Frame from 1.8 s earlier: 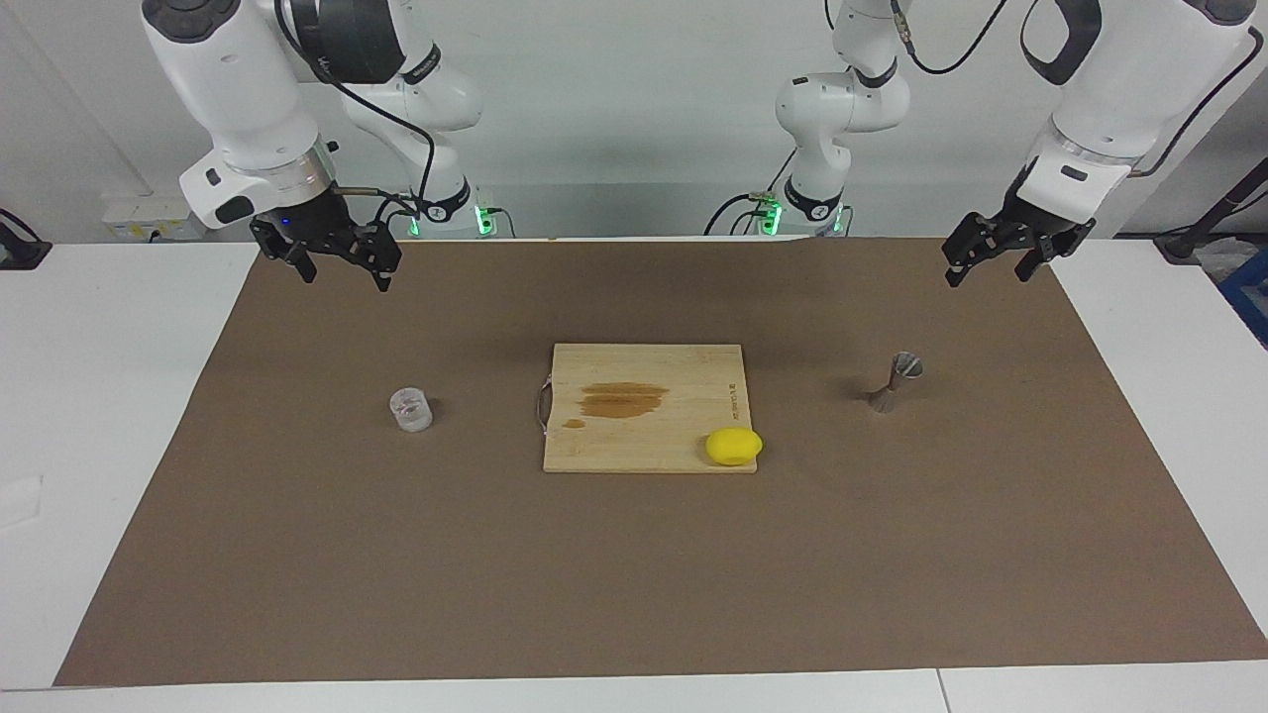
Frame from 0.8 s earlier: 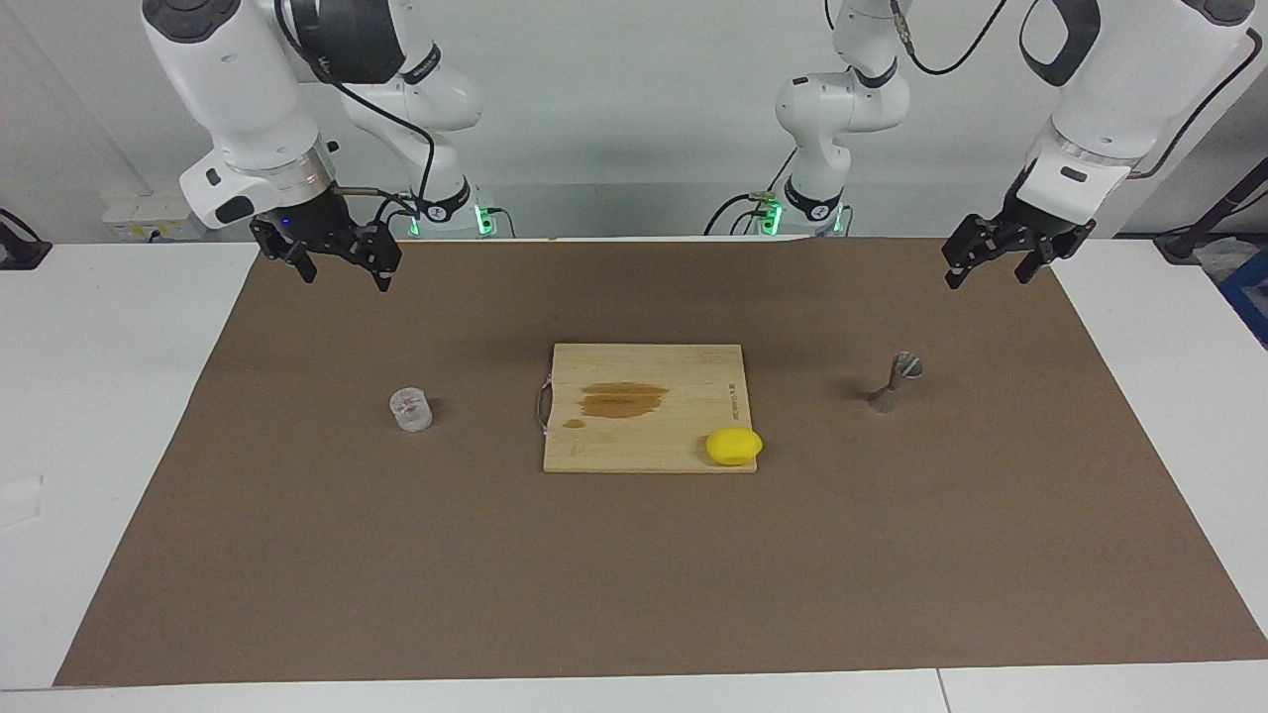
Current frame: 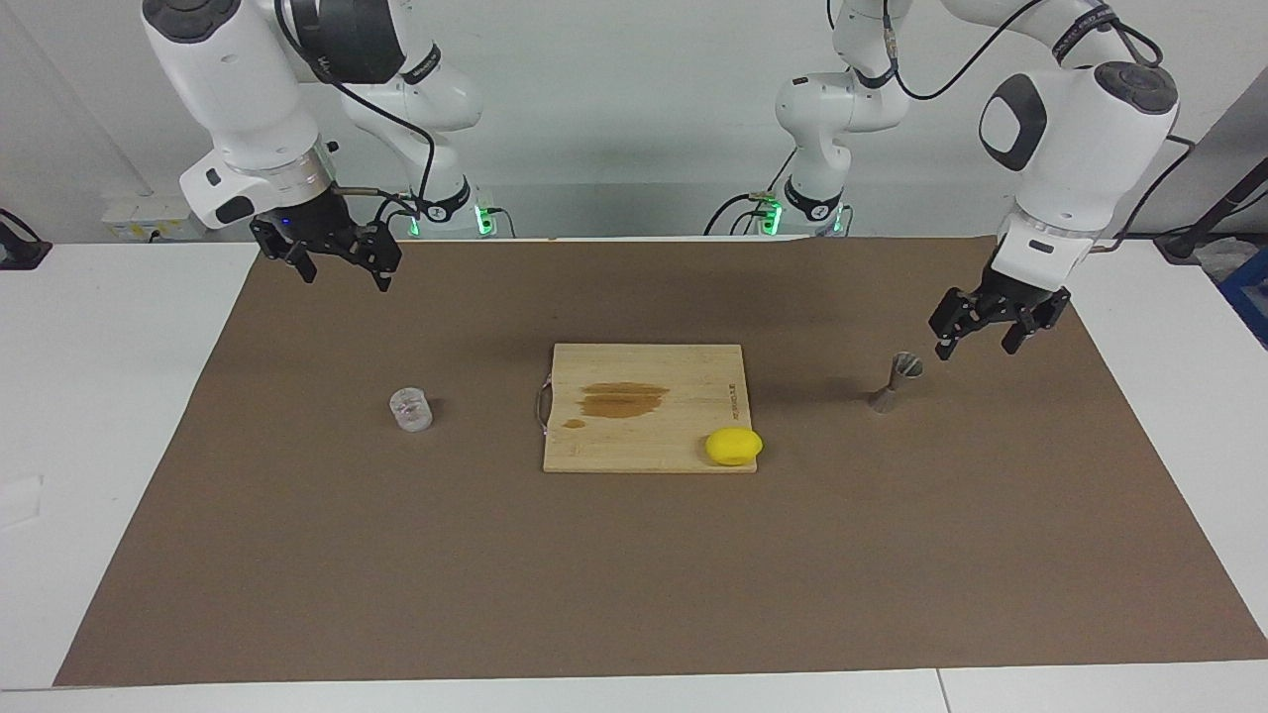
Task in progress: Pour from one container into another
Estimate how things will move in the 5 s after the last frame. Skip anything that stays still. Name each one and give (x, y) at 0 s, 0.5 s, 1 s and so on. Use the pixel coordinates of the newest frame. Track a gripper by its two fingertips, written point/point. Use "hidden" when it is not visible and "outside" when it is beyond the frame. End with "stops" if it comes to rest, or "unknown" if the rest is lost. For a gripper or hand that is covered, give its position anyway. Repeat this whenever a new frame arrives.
robot's left gripper: (948, 351)/(1009, 345) (938, 383)/(999, 378) (902, 379)/(962, 377) (886, 355)/(946, 354) (877, 349)/(929, 351) (909, 338)/(953, 356) (934, 332)/(968, 376) (939, 334)/(965, 391) (909, 325)/(927, 378) (899, 326)/(916, 375) (895, 333)/(916, 379)

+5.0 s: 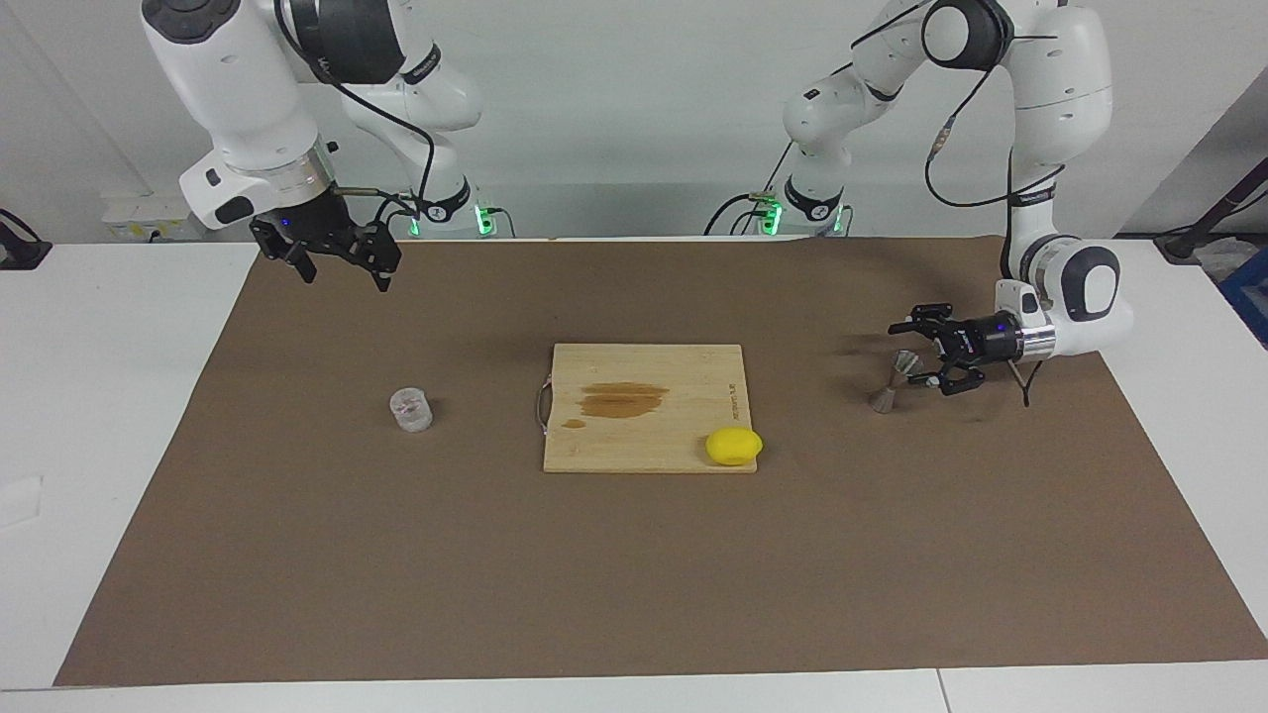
metal jigger: (896, 382) (896, 382) (896, 382) (896, 382) (895, 382) (895, 382) (894, 382) (872, 381) (821, 369) (748, 357) (671, 355)
robot's left gripper: (895, 333)/(916, 379) (894, 333)/(916, 379) (898, 336)/(921, 382) (898, 343)/(923, 387) (897, 350)/(918, 387) (895, 358)/(913, 387) (896, 360)/(911, 385) (878, 358)/(891, 384) (824, 345)/(831, 374) (756, 330)/(759, 360) (650, 328)/(653, 359)
robot's right gripper: (314, 277)/(383, 285) (314, 277)/(383, 285) (314, 277)/(382, 285) (313, 278)/(382, 286) (313, 278)/(381, 286) (313, 278)/(381, 286) (313, 278)/(381, 286) (313, 278)/(381, 286) (313, 278)/(380, 286) (314, 280)/(378, 292) (349, 273)/(392, 303)

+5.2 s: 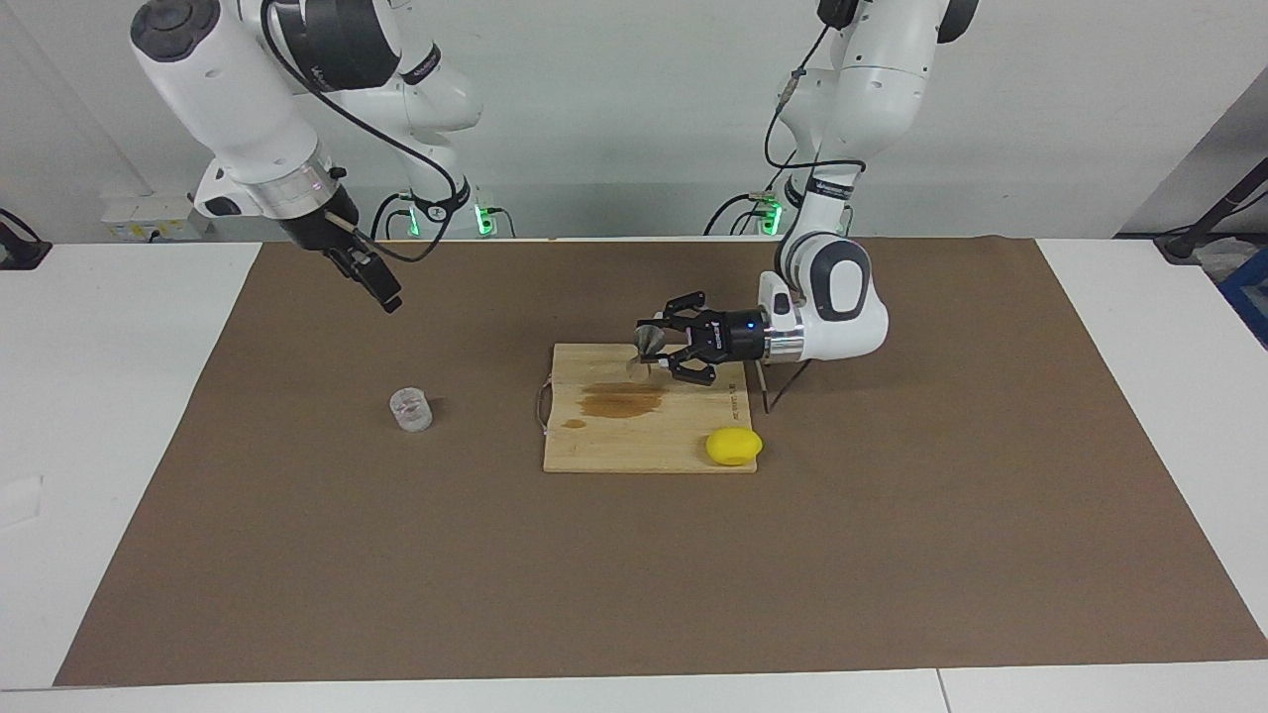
metal jigger: (644, 355) (622, 371) (618, 382) stops
small clear cup: (410, 410) (410, 410) (410, 410) (410, 410) (410, 410) (410, 410) (411, 409) (419, 401) (478, 388) (546, 384) (572, 377)
robot's left gripper: (625, 332)/(630, 361) (611, 349)/(618, 373) (604, 353)/(611, 376) (600, 352)/(607, 374) (603, 354)/(611, 377) (619, 356)/(636, 399) (653, 365)/(671, 408) (713, 363)/(726, 405) (808, 343)/(814, 386) (908, 328)/(916, 377) (956, 296)/(977, 349)
robot's right gripper: (357, 279)/(389, 316) (356, 330)/(364, 376) (359, 384)/(359, 431) (374, 402)/(375, 447) (405, 403)/(408, 446) (411, 399)/(415, 441) (418, 406)/(420, 435) (425, 398)/(427, 422) (495, 387)/(497, 413) (545, 384)/(546, 411) (565, 379)/(568, 405)

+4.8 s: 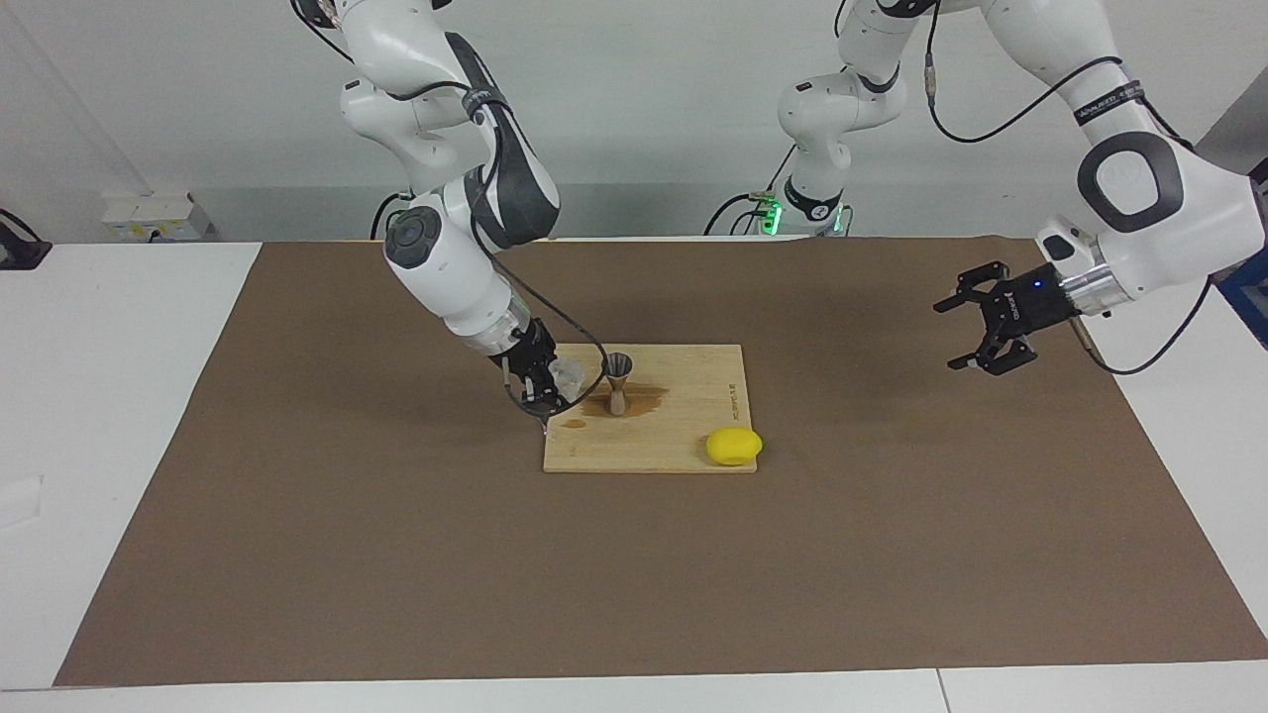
small clear cup: (567, 378) (581, 376) (588, 374) (588, 373) stops
robot's left gripper: (940, 311)/(955, 363) (970, 266)/(1007, 317) (970, 249)/(1028, 286) (957, 263)/(1024, 282) (967, 275)/(1032, 279) (971, 282)/(1036, 283) (971, 299)/(1037, 301) (964, 303)/(1029, 303) (967, 302)/(1032, 302) (980, 298)/(1047, 296) (986, 298)/(1053, 295)
robot's right gripper: (561, 380)/(563, 407) (575, 375)/(580, 400) (574, 375)/(583, 398) (578, 371)/(592, 392) (573, 372)/(588, 392) (575, 370)/(592, 390) (580, 368)/(598, 387) (577, 369)/(595, 388) (587, 362)/(601, 383) stops

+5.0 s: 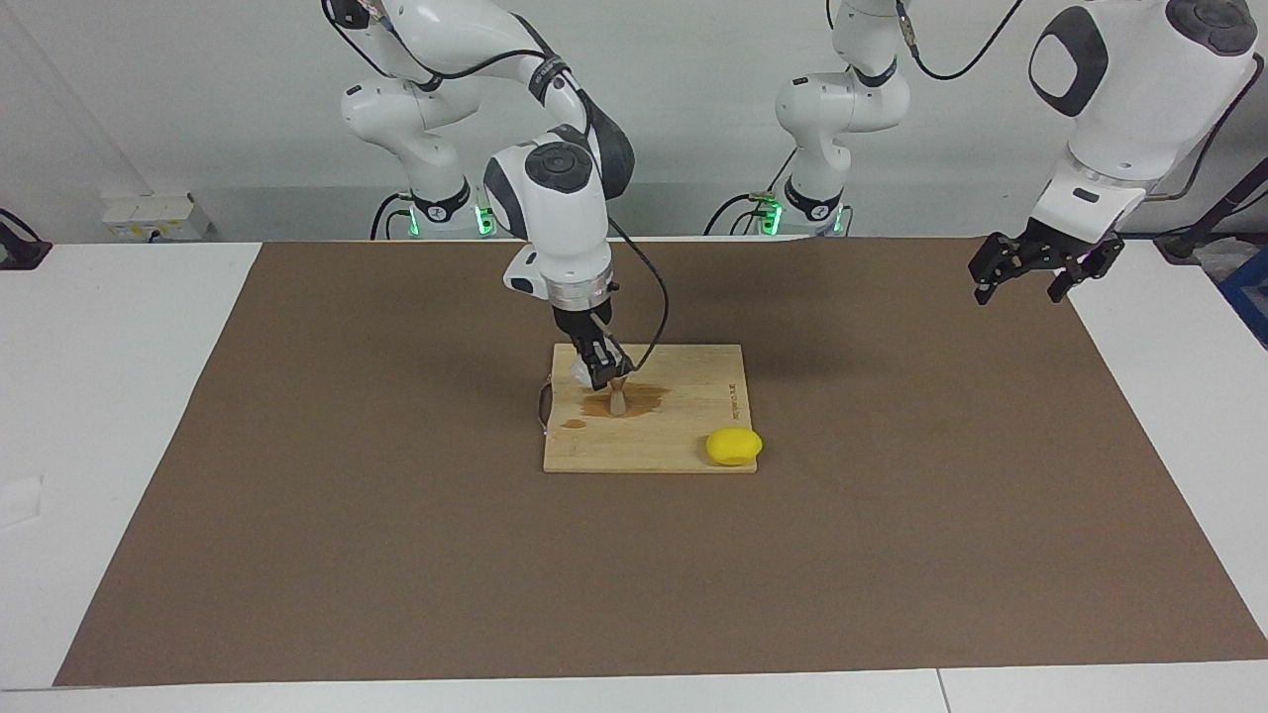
small clear cup: (596, 368) (592, 371) (586, 374) (550, 386) (469, 403) (414, 412) (401, 416) stops
robot's right gripper: (586, 364)/(599, 386) (582, 369)/(593, 392) (577, 375)/(587, 398) (553, 387)/(555, 413) (481, 400)/(477, 428) (417, 407)/(411, 433) (409, 411)/(405, 436) (411, 401)/(407, 439) (401, 385)/(396, 429) (387, 358)/(400, 396) (404, 340)/(451, 359)

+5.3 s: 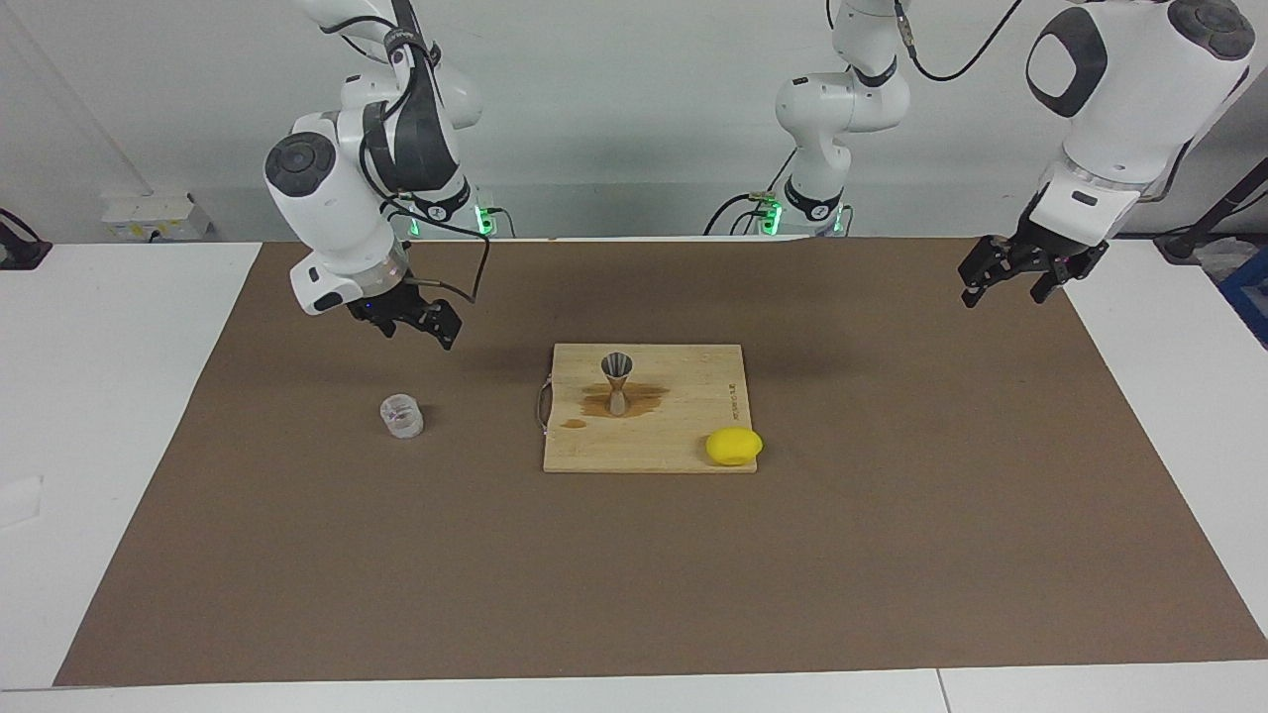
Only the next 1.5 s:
robot's right gripper: (388, 332)/(443, 341) (340, 310)/(409, 316) (320, 285)/(393, 288) (321, 277)/(392, 277)

